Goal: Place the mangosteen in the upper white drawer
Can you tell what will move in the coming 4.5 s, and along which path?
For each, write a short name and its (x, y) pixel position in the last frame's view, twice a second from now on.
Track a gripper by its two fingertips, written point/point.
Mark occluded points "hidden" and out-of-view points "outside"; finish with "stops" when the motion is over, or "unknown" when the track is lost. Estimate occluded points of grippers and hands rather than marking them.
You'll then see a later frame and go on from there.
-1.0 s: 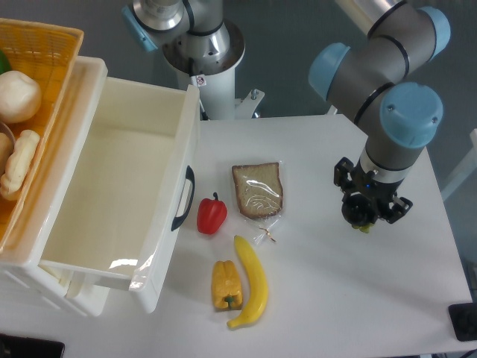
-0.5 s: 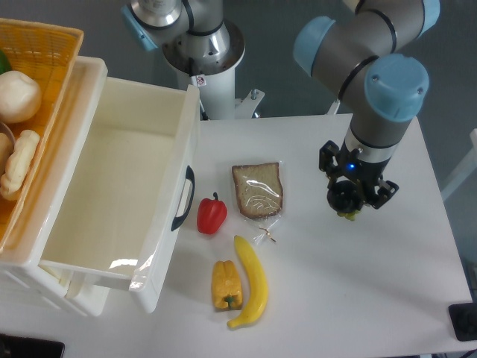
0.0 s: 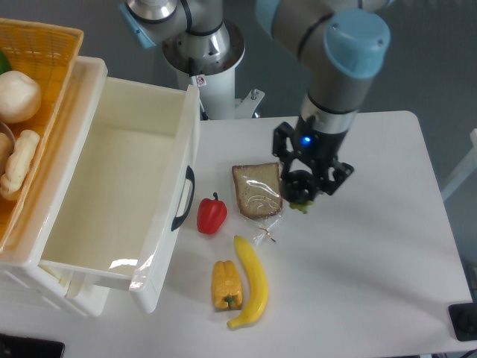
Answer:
dark mangosteen: (299, 189) (226, 172) (167, 162) (131, 161) (121, 164) hidden hidden hidden (168, 147) (168, 147)
gripper: (302, 187)/(302, 187) (229, 168)/(228, 168) (166, 160)/(165, 159) (131, 159)/(129, 156) (132, 176)/(121, 156) (140, 182)/(116, 143) (198, 196)/(157, 166) (302, 203)/(254, 183) (360, 210)/(317, 191) (383, 216)/(344, 193)

